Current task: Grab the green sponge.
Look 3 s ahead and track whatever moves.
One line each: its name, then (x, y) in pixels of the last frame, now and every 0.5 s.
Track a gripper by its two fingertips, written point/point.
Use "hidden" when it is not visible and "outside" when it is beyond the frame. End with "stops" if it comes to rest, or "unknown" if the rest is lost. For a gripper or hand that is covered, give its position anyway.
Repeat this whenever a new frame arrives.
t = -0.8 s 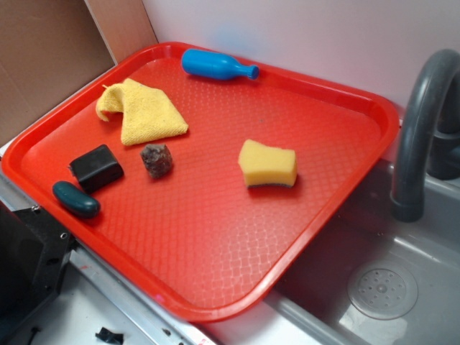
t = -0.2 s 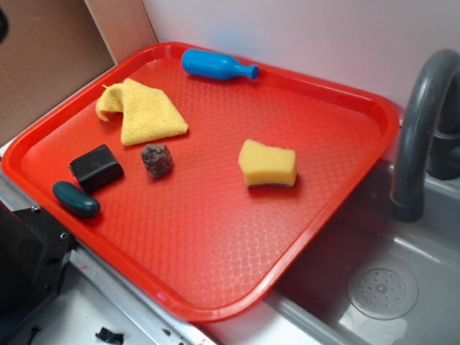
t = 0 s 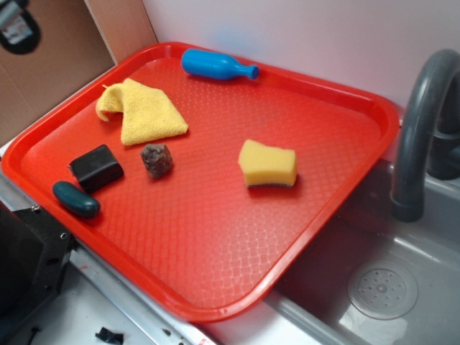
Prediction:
yellow sponge with green scouring side: (267, 164) (267, 164) (267, 164) (269, 163) (270, 163) (264, 159) (248, 138)
robot's right gripper: (19, 12)/(39, 34) (147, 48)/(161, 82) (237, 109)/(251, 149) (269, 139)/(279, 182) (277, 151)/(283, 181) (275, 159)/(280, 178) (222, 81)/(231, 91)

